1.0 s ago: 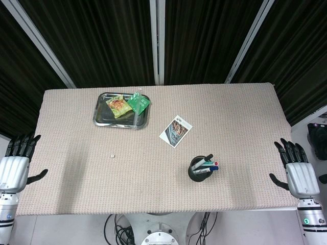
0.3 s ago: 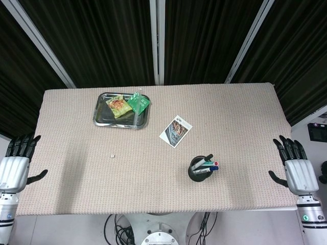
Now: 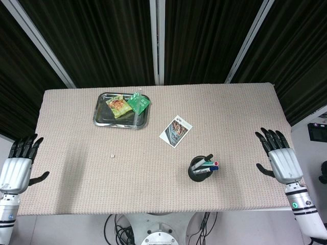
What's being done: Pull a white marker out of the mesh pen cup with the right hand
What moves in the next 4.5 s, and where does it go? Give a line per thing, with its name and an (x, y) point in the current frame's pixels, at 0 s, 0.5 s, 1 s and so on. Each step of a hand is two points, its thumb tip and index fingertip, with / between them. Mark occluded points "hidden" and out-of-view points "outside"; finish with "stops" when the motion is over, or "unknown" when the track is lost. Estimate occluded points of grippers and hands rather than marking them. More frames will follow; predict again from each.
white marker with black cap: (202, 162) (202, 162) (202, 162) (202, 162) (201, 162) (202, 162) (203, 160) (207, 155) (225, 139) (223, 143)
right robot hand: (257, 164)/(256, 133) (224, 155)/(214, 126) (220, 158)/(211, 139) (214, 160)/(206, 145) (211, 161)/(207, 150) (210, 160)/(209, 153) (212, 157)/(212, 152) (218, 152)/(218, 148) (237, 140)/(237, 136) (232, 144)/(232, 140)

